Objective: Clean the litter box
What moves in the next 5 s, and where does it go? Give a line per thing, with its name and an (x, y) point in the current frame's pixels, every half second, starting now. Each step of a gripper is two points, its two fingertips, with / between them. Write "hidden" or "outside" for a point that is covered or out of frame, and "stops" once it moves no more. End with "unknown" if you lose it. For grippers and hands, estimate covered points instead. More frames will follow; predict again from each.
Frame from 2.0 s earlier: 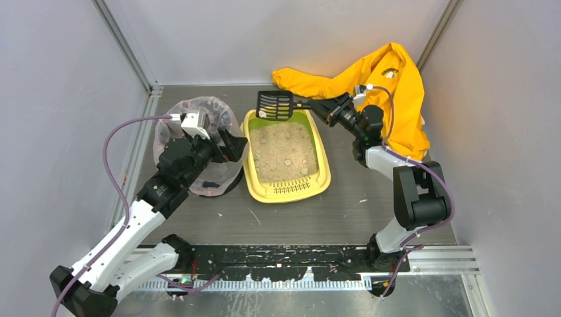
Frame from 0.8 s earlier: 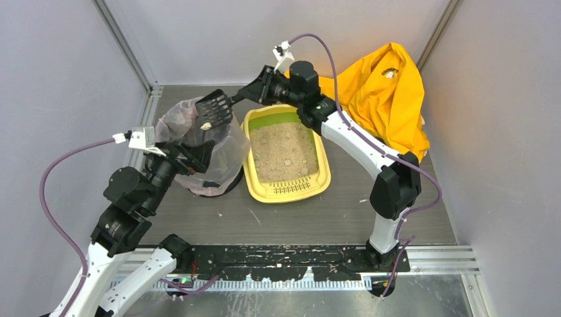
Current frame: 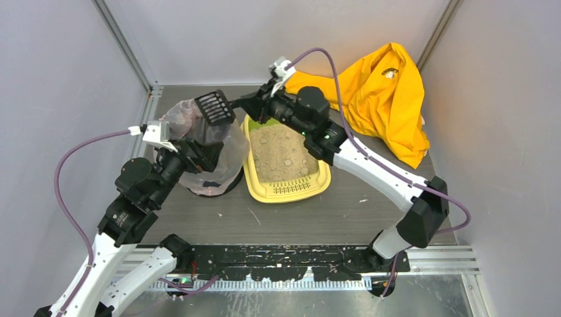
black slotted litter scoop: (219, 107) (261, 116) (294, 131) (289, 137) (280, 135) (274, 135) (271, 134) (276, 131) (288, 131) (293, 122) (295, 125)
pale litter clump: (264, 141) (264, 141) (264, 141) (264, 141) (264, 141) (260, 140) (258, 137) (263, 134) (274, 133) (281, 128) (285, 130)
robot's left gripper: (196, 138)/(222, 141) (201, 140)/(226, 142) (210, 139)/(236, 142) (211, 139)/(237, 140) (208, 138)/(234, 140) (207, 139)/(233, 141) (208, 140)/(234, 142) (209, 142)/(234, 144) (210, 143)/(235, 145) (214, 144)/(238, 147) (215, 144)/(239, 147)
robot's right gripper: (238, 99)/(241, 97) (313, 78)/(316, 79) (310, 122)/(313, 123) (302, 124)/(305, 124) (289, 121)/(292, 122) (284, 121)/(287, 122) (287, 122)/(290, 123) (296, 119)/(298, 120) (314, 121)/(315, 123) (321, 118)/(321, 120) (322, 123)/(322, 126)

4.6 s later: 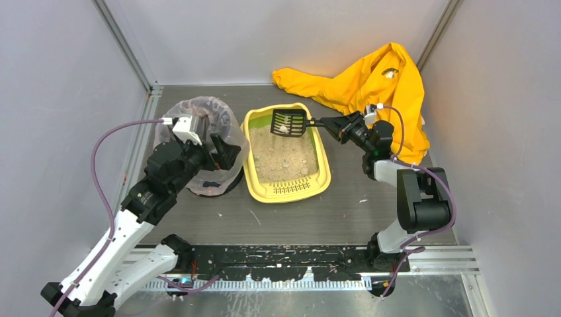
black slotted litter scoop: (294, 123) (295, 125) (291, 130) (288, 114) (255, 97) (225, 104) (214, 115) (222, 109) (271, 117) (295, 129) (301, 131)
pale litter clump: (283, 129) (286, 130) (282, 136) (278, 121) (247, 107) (218, 120) hidden hidden hidden hidden hidden
robot's left gripper: (214, 144)/(238, 146) (215, 144)/(239, 147) (214, 144)/(238, 146) (213, 144)/(237, 147) (197, 146)/(223, 147) (187, 150)/(214, 150) stops
robot's right gripper: (321, 119)/(321, 122) (325, 122)/(325, 124) (318, 126)/(318, 128) (320, 110)/(320, 112) (288, 85)/(289, 87) (242, 89)/(244, 90) (223, 98)/(227, 97) (229, 98)/(233, 97) (306, 91)/(310, 92) (307, 117)/(311, 117) (304, 114)/(307, 113)

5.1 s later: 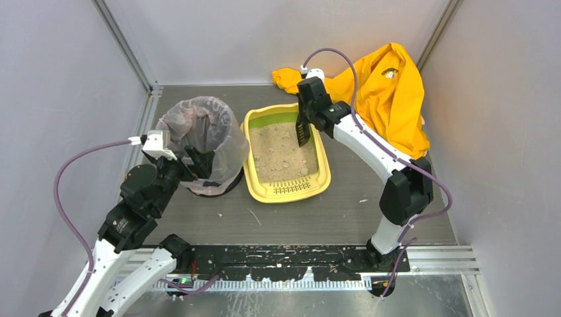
black slotted litter scoop: (302, 130) (300, 128) (287, 128) (279, 131) (276, 134) (277, 134) (280, 133) (287, 129) (289, 127) (286, 125) (284, 125)
robot's right gripper: (304, 114)/(308, 113) (299, 111)/(303, 111) (293, 110)/(296, 110) (286, 116)/(289, 117) (283, 122)/(286, 123) (293, 124)/(296, 126) (301, 119)/(303, 121) (317, 116)/(319, 118) stops

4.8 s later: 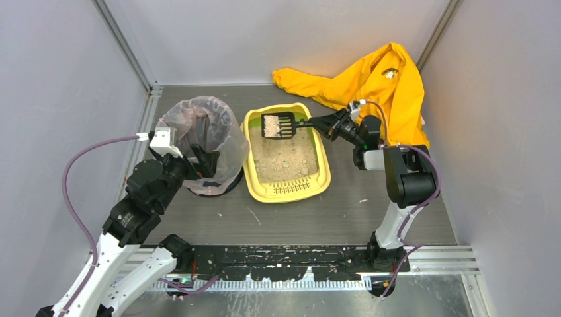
black slotted litter scoop: (283, 125) (287, 126) (289, 127) (286, 131) (288, 130) (291, 128) (287, 114) (259, 107) (224, 105) (205, 128) (234, 125)
robot's left gripper: (190, 150)/(218, 151) (189, 150)/(216, 151) (189, 150)/(217, 151) (190, 150)/(217, 151) (189, 150)/(217, 151) (190, 150)/(217, 152) (188, 151)/(215, 152) (185, 154)/(212, 156) (177, 158)/(205, 159) stops
robot's right gripper: (311, 119)/(311, 121) (314, 119)/(314, 121) (312, 123)/(312, 125) (307, 126)/(308, 128) (317, 123)/(317, 125) (319, 123)/(319, 125) (317, 111)/(317, 113) (289, 83)/(290, 85) (246, 88)/(249, 89) (212, 111)/(216, 109) (221, 113)/(224, 110)

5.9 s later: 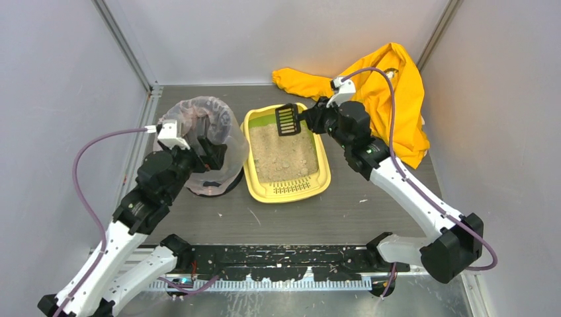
black slotted litter scoop: (290, 119) (290, 133) (289, 140) (289, 143) (286, 151) (278, 151) (268, 149) (266, 141) (273, 137) (289, 137) (295, 135)
robot's left gripper: (198, 145)/(224, 144) (191, 130)/(218, 125) (188, 132)/(215, 127) (181, 132)/(208, 126) (174, 133)/(201, 127) (174, 133)/(201, 127) (175, 133)/(202, 127) (175, 133)/(202, 127) (177, 133)/(204, 128) (178, 133)/(205, 128) (183, 133)/(209, 129)
robot's right gripper: (304, 112)/(308, 111) (299, 130)/(302, 130) (293, 136)/(297, 136) (302, 120)/(306, 120) (298, 136)/(301, 137) (292, 137)/(295, 137) (280, 136)/(282, 137) (284, 128)/(286, 130) (297, 125)/(298, 127) (314, 128)/(316, 130) (325, 128)/(325, 130)

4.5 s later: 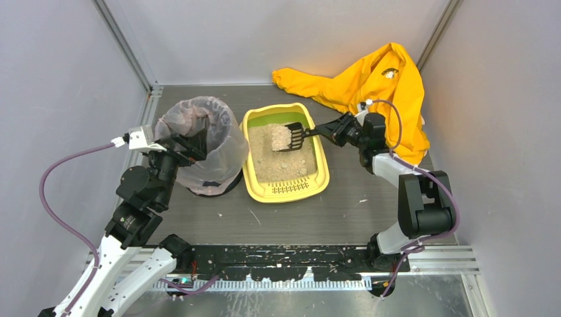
black slotted litter scoop: (290, 137) (295, 135) (290, 137) (290, 137) (290, 139) (284, 143) (286, 142) (285, 141) (286, 136) (274, 113) (258, 95)
robot's left gripper: (178, 133)/(205, 128) (184, 133)/(210, 129) (189, 133)/(215, 129) (189, 133)/(215, 129) (189, 133)/(215, 129) (189, 133)/(215, 129) (188, 133)/(214, 130) (186, 135)/(212, 132) (180, 139)/(205, 135) (177, 141)/(202, 137) (172, 145)/(197, 141)
robot's right gripper: (315, 128)/(317, 130) (325, 128)/(325, 130) (314, 135)/(314, 137) (314, 135)/(313, 137) (315, 135)/(314, 137) (310, 136)/(310, 139) (311, 136)/(311, 138) (313, 134)/(314, 136) (314, 129)/(315, 130) (305, 102)/(306, 103) (271, 80)/(272, 81)

